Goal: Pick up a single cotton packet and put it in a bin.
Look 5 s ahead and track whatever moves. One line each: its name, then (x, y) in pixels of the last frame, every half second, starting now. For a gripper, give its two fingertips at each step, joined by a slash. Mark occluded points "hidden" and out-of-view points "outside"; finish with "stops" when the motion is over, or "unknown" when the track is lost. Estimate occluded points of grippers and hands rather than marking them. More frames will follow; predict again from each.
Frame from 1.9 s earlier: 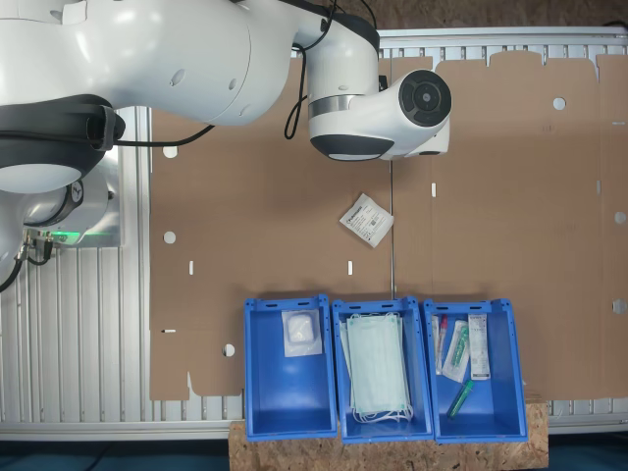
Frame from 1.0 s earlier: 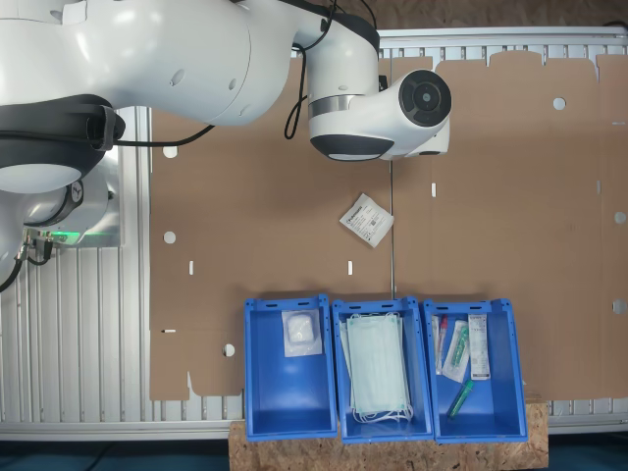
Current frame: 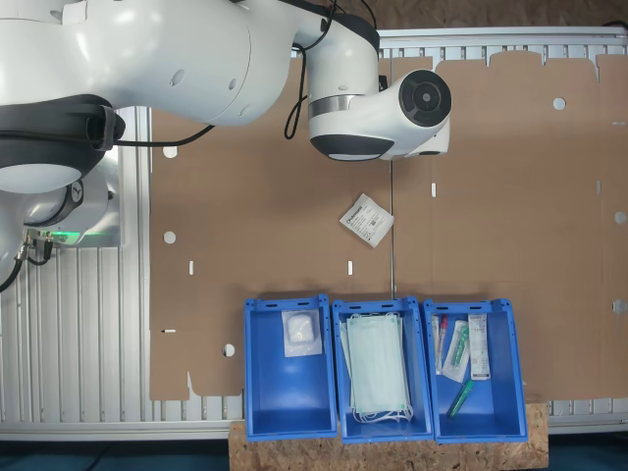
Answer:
gripper: (391, 155)/(349, 153) (391, 155)/(349, 153) (391, 155)/(349, 153) (391, 155)/(349, 153) (391, 155)/(349, 153) (392, 152)/(349, 151) (389, 141)/(345, 148) (380, 145)/(340, 165) (378, 159)/(344, 188) (371, 171)/(344, 206) (366, 176)/(343, 214)

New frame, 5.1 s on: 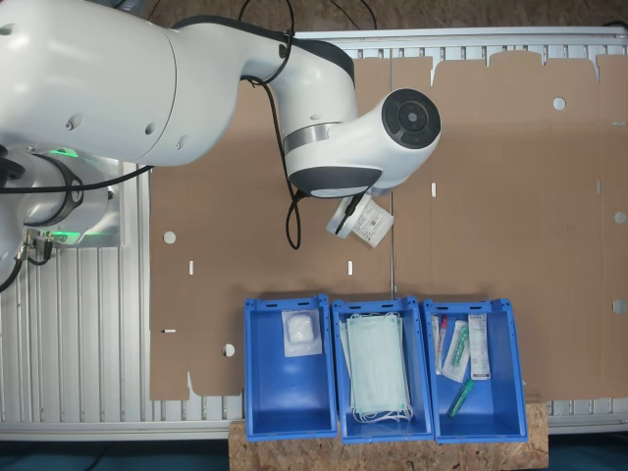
gripper: (366, 177)/(344, 215) (368, 184)/(348, 222) (368, 188)/(349, 227) (368, 190)/(350, 228) (370, 192)/(353, 230) (370, 196)/(353, 233) (370, 201)/(353, 238) (377, 204)/(360, 241) stops

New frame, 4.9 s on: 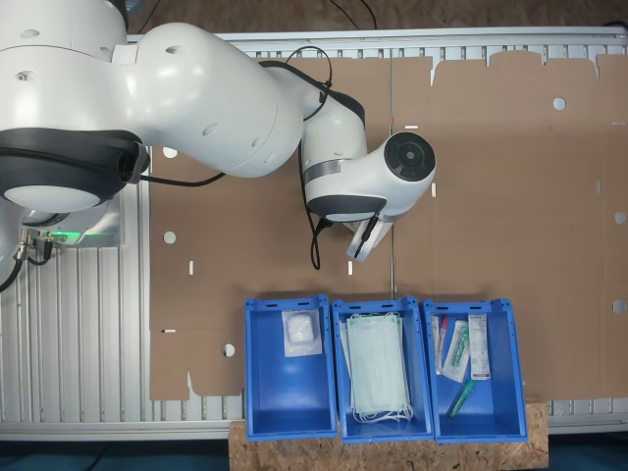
gripper: (380, 206)/(363, 241) (380, 206)/(363, 241) (380, 206)/(363, 241) (380, 206)/(363, 241) (380, 206)/(363, 241) (380, 206)/(363, 241) (378, 211)/(366, 235) (373, 220)/(371, 225) stops

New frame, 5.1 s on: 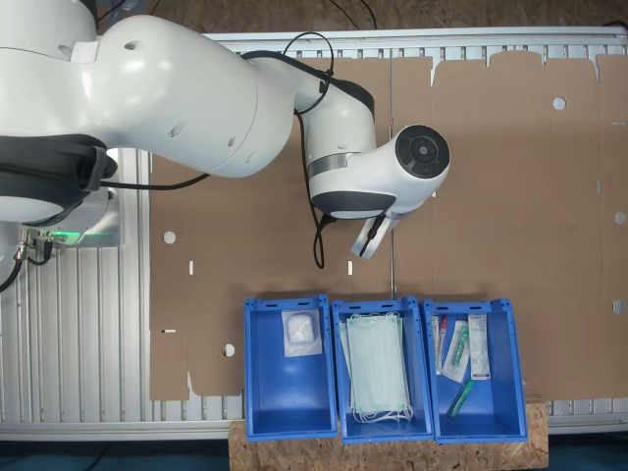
gripper: (378, 217)/(375, 222) (392, 215)/(389, 221) (355, 230)/(351, 235) (321, 272)/(317, 278) (305, 322)/(300, 327) (288, 356)/(283, 361) (288, 358)/(282, 363) stops

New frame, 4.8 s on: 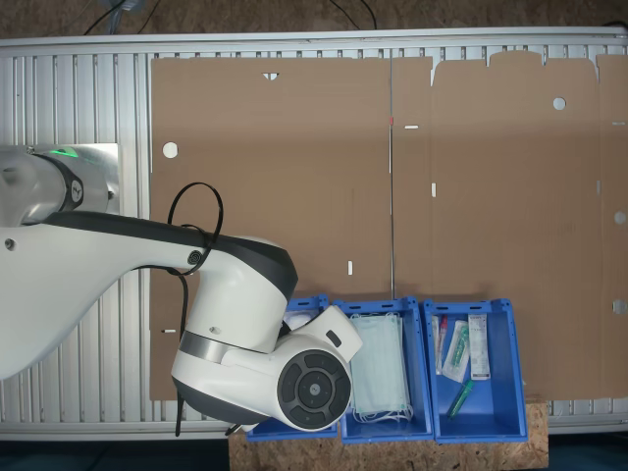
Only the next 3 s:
gripper: (288, 358)/(283, 363) (298, 350)/(273, 372) (304, 343)/(266, 378) stops

